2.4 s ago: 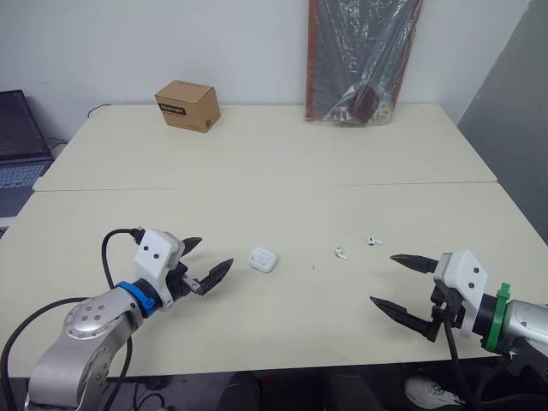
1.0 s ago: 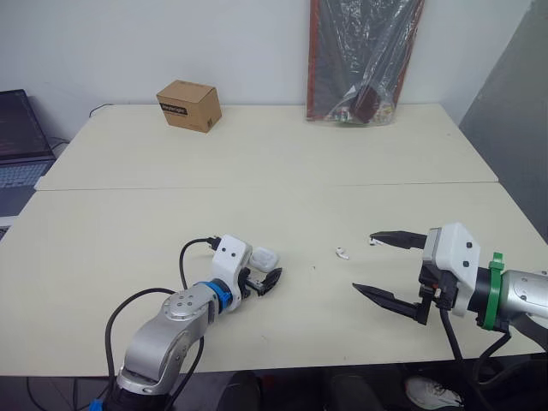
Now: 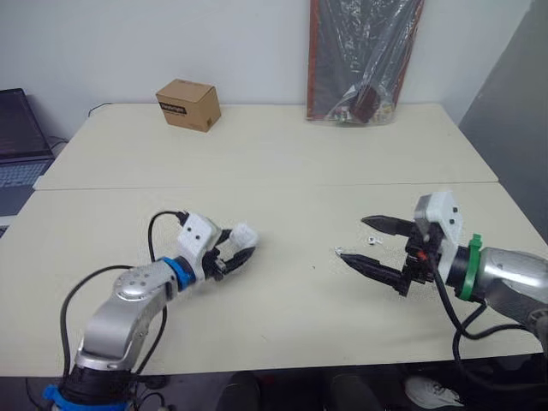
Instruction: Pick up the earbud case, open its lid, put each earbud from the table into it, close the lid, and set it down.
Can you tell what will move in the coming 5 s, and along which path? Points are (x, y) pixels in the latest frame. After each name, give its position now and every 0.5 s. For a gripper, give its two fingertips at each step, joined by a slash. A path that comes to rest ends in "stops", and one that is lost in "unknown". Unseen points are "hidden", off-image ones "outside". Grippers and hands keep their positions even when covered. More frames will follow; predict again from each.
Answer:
white earbud charging case: (244, 236) (261, 230) (277, 223) (290, 218) (290, 218) (290, 218) (295, 232) (289, 239) (284, 241) stops
left gripper: (235, 230)/(255, 247) (253, 222)/(270, 244) (271, 213)/(285, 241) (284, 207)/(296, 240) (280, 211)/(293, 247) (276, 214)/(289, 255) (271, 221)/(276, 248) (278, 225)/(279, 249) (281, 228)/(281, 252) (281, 231)/(281, 251) (280, 233)/(282, 249)
right gripper: (360, 220)/(338, 255) (333, 221)/(317, 245) (306, 221)/(296, 235) (284, 222)/(279, 227) (285, 223)/(280, 228) (286, 224)/(281, 230) (295, 231)/(291, 246) (293, 234)/(288, 252) (289, 235)/(284, 254) stops

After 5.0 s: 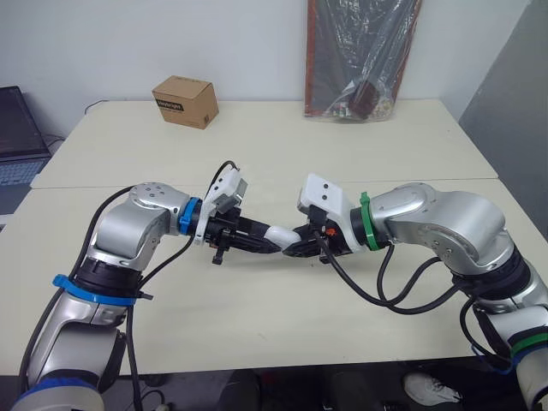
white earbud charging case: (283, 239) (281, 229) (280, 231) (279, 230) (274, 226) (269, 221) stops
white earbud: hidden (341, 253) (341, 253) hidden hidden hidden (338, 251) (338, 251) (339, 251) (362, 260) (387, 272)
left gripper: (280, 233)/(282, 249) (279, 226)/(282, 240) (278, 231)/(282, 245) (278, 230)/(282, 244) (274, 227)/(277, 240) (269, 224)/(273, 235) stops
right gripper: (288, 233)/(282, 252) (289, 217)/(278, 251) (286, 210)/(274, 238) (291, 213)/(277, 240) (309, 221)/(296, 246) (327, 228)/(314, 252) (341, 235)/(329, 258) (340, 241)/(329, 259) (339, 246)/(332, 255) (362, 256)/(357, 263) (387, 268)/(383, 277)

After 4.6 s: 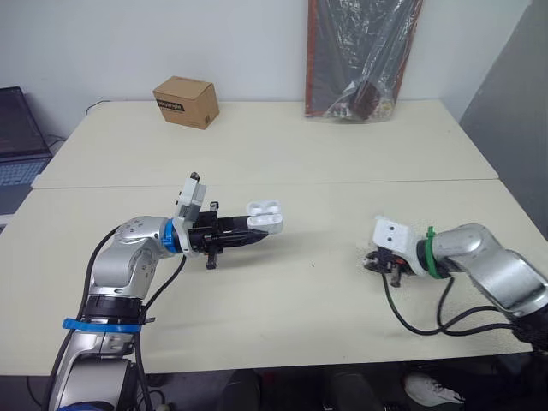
white earbud: (368, 262) (391, 275) (393, 275) (392, 274) hidden (391, 274) hidden hidden hidden hidden (302, 210)
right gripper: (367, 258)/(363, 265) (391, 271)/(388, 280) (405, 267)/(399, 294) (399, 264)/(389, 289) (395, 264)/(385, 285) (395, 266)/(380, 289) (394, 268)/(382, 288) (394, 270)/(385, 285) (393, 272)/(387, 281) (391, 273)/(386, 280) (326, 225)/(323, 226)

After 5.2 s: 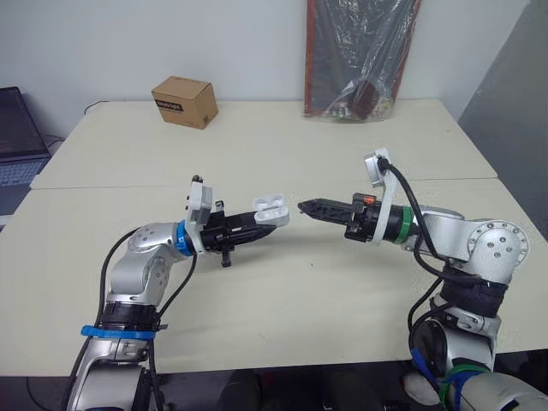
white earbud charging case: (271, 212) (278, 201) (278, 191) (281, 185) (285, 180) (289, 175) (286, 175) (283, 177) (278, 183) (278, 188) (283, 189)
white earbud: (302, 210) (274, 186) (270, 181) (273, 182) (277, 180) (281, 178) (279, 179) (275, 182) (270, 185) (270, 188) (276, 188)
left gripper: (272, 215)/(277, 226) (278, 206)/(284, 216) (278, 196)/(285, 206) (280, 190)/(288, 200) (284, 185)/(293, 195) (287, 181)/(297, 191) (285, 182)/(295, 191) (282, 184)/(293, 193) (278, 188)/(288, 197) (278, 192)/(287, 201) (283, 193)/(291, 202)
right gripper: (301, 205)/(297, 205) (273, 180)/(270, 178) (270, 175)/(266, 173) (273, 175)/(270, 174) (277, 174)/(274, 172) (280, 172)/(277, 169) (280, 177)/(273, 166) (282, 183)/(269, 162) (293, 185)/(286, 176) (285, 198)/(282, 199) (274, 204)/(271, 208)

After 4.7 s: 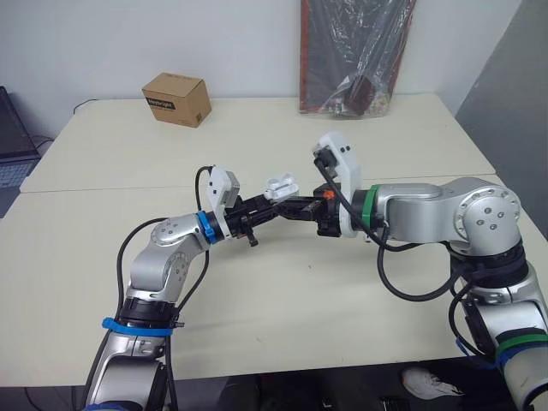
white earbud charging case: (281, 188) (285, 189) (288, 188) (288, 189) (284, 198) (280, 206) (278, 212) stops
white earbud: (273, 188) (277, 188) (280, 187) (280, 189) (276, 198) (271, 207) (270, 212) stops
left gripper: (280, 193)/(289, 202) (284, 193)/(293, 203) (286, 193)/(295, 203) (286, 195)/(295, 204) (283, 202)/(290, 213) (279, 210)/(285, 222) (278, 214)/(283, 227) stops
right gripper: (277, 205)/(273, 208) (273, 204)/(269, 208) (272, 202)/(268, 205) (280, 201)/(276, 206) (321, 213)/(309, 223) (361, 224)/(343, 240) (383, 231)/(361, 250) (380, 232)/(363, 248) (377, 233)/(365, 244) (373, 235)/(365, 244) (372, 239)/(366, 250)

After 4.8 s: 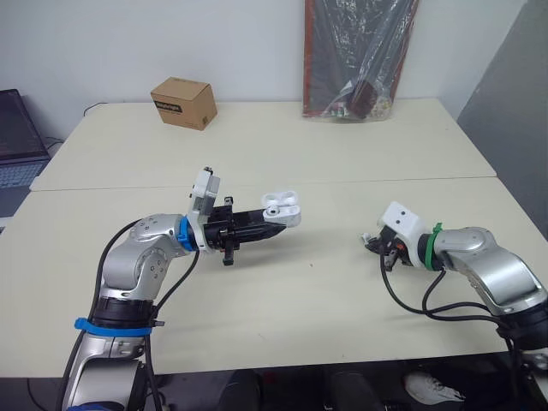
white earbud: (367, 239) (370, 245) (372, 252) (373, 256) (373, 256) (373, 256) (373, 255) (370, 250) (361, 244) stops
right gripper: (371, 238)/(365, 246) (375, 240)/(369, 258) (379, 241)/(373, 269) (380, 243)/(373, 274) (378, 245)/(369, 269) (377, 247)/(364, 264) (374, 250)/(365, 261) (373, 246)/(368, 256) (374, 240)/(369, 250) (370, 238)/(363, 249) (365, 237)/(356, 249)

